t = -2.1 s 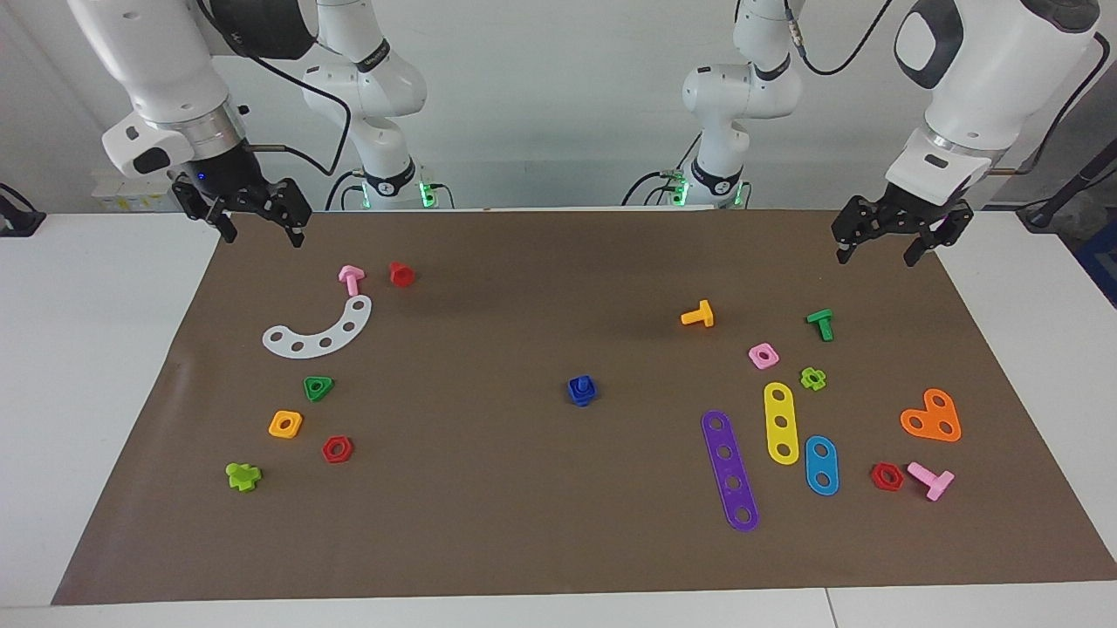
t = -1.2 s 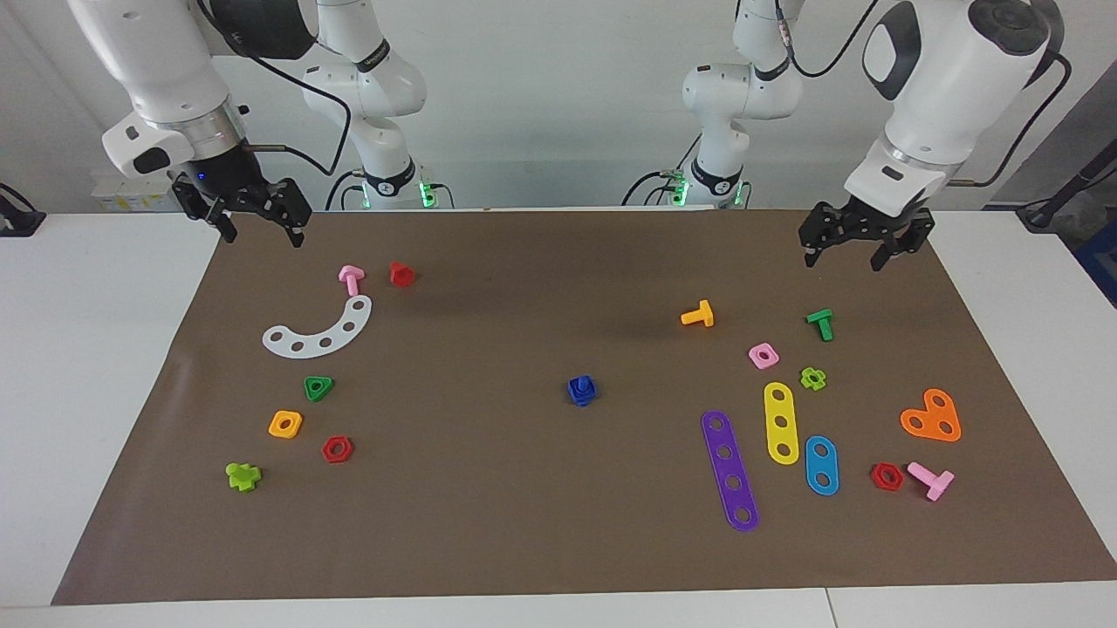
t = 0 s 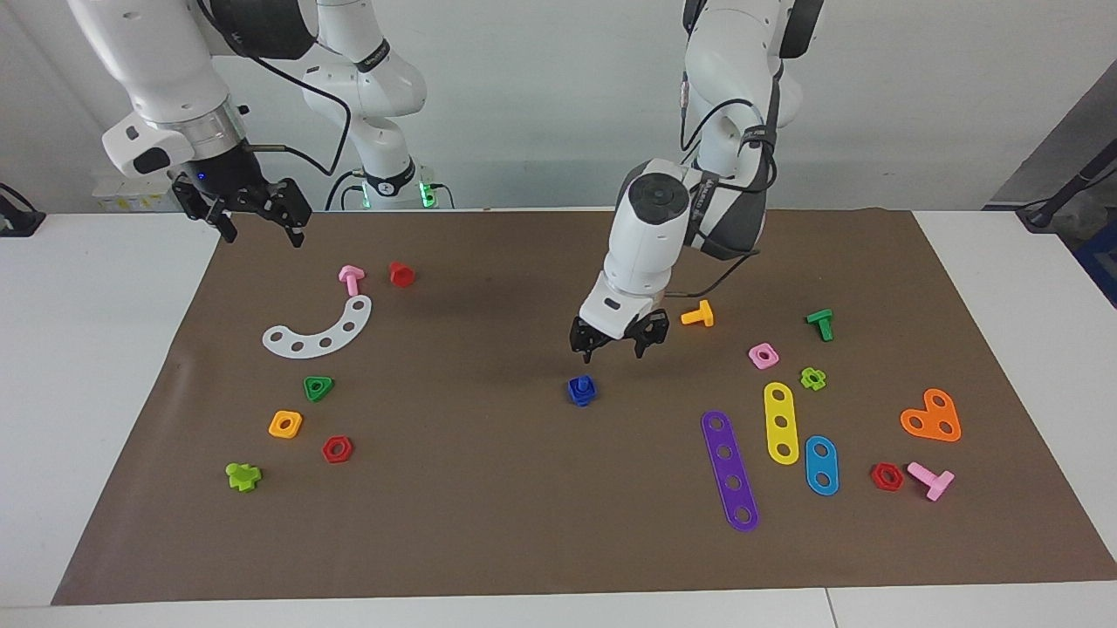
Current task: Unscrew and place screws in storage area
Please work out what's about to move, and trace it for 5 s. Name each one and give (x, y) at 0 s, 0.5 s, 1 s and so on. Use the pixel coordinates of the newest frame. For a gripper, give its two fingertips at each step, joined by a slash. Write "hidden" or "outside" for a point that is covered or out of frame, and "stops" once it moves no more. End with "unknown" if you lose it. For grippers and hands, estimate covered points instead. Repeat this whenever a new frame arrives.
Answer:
blue square nut: (581, 387) (581, 387) (581, 387) (581, 387) (581, 387) (583, 387) (585, 383) (598, 380) (664, 393) (733, 389) (735, 391)
robot's left gripper: (586, 361)/(633, 356) (570, 387)/(613, 382) (562, 384)/(601, 382) (564, 388)/(600, 385) (566, 389)/(598, 387) (570, 388)/(595, 386) (573, 382)/(596, 380) (573, 375)/(597, 372) (656, 396)/(681, 392) (727, 382)/(751, 384) (726, 382)/(750, 384)
robot's right gripper: (234, 238)/(296, 242) (234, 238)/(296, 242) (234, 238)/(296, 242) (234, 238)/(296, 242) (234, 238)/(296, 242) (234, 238)/(296, 242) (234, 238)/(296, 242) (234, 238)/(296, 242) (234, 238)/(296, 242) (234, 236)/(296, 241) (312, 272)/(373, 270)

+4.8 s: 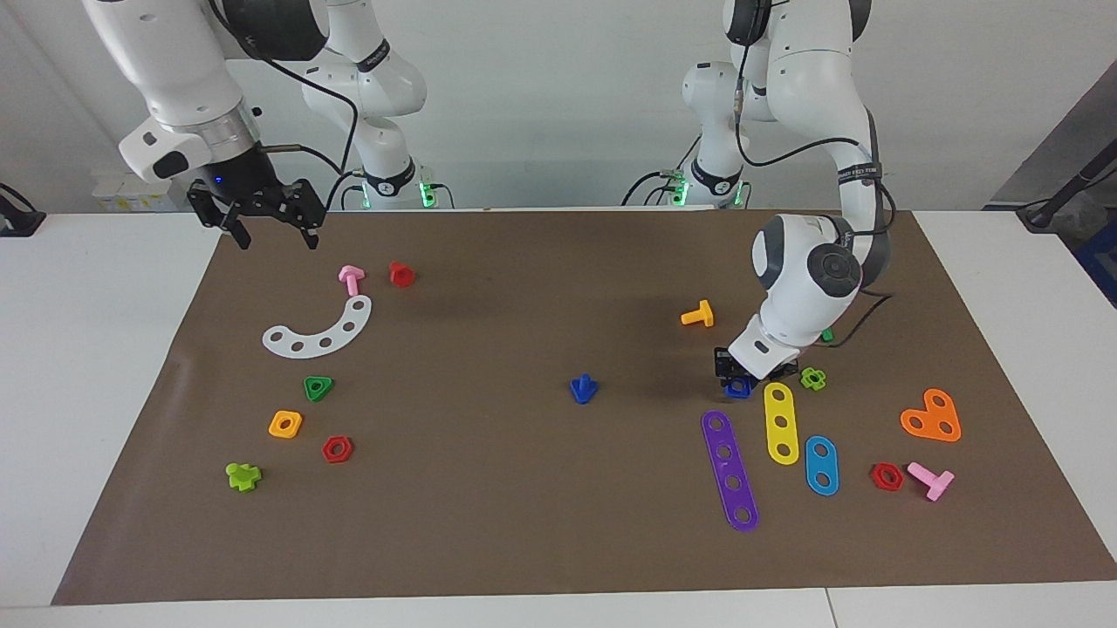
blue triangular-head screw: (583, 391) (583, 391) (583, 391) (583, 391) (583, 391) (583, 391) (583, 391) (506, 394) (380, 384) (347, 385) (347, 382)
robot's left gripper: (725, 383)/(749, 385) (735, 375)/(775, 378) (770, 342)/(822, 345) (842, 265)/(902, 263) (849, 242)/(908, 240) stops
robot's right gripper: (250, 245)/(313, 245) (396, 312)/(452, 314) (520, 364)/(572, 365) (558, 384)/(602, 383) (569, 386)/(602, 384) (571, 387)/(593, 386) (578, 387)/(588, 387) (524, 394)/(535, 394) (372, 380)/(383, 380) (339, 382)/(349, 382) (334, 379)/(357, 379)

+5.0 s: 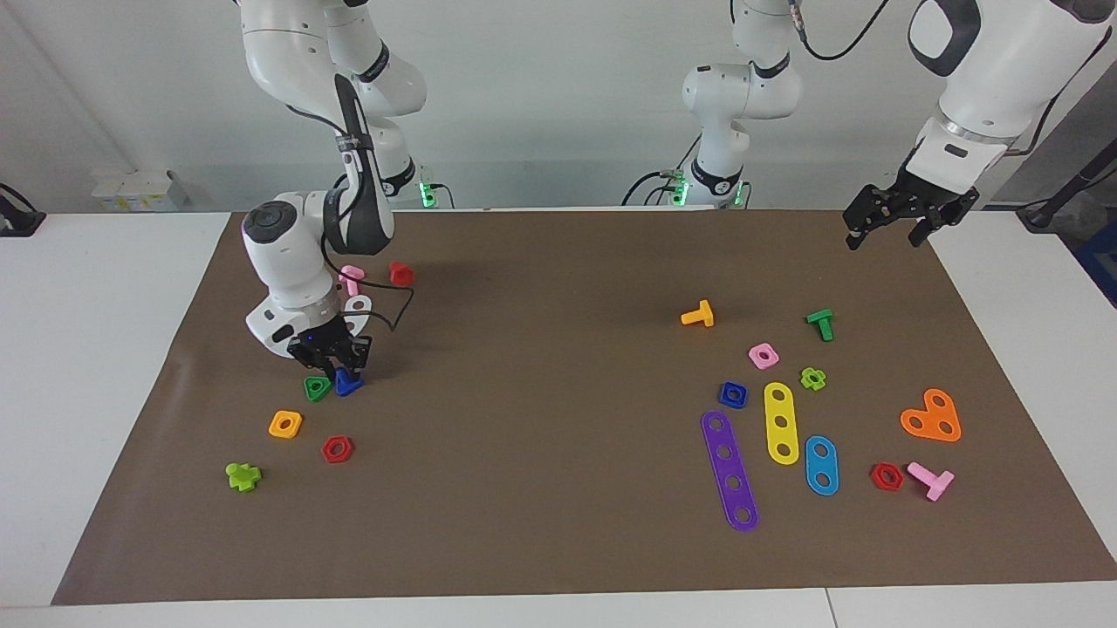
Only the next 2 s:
robot's right gripper: (335, 379)/(355, 379) (278, 343)/(334, 343) (224, 248)/(284, 254) (234, 245)/(293, 251) (228, 228)/(289, 233)

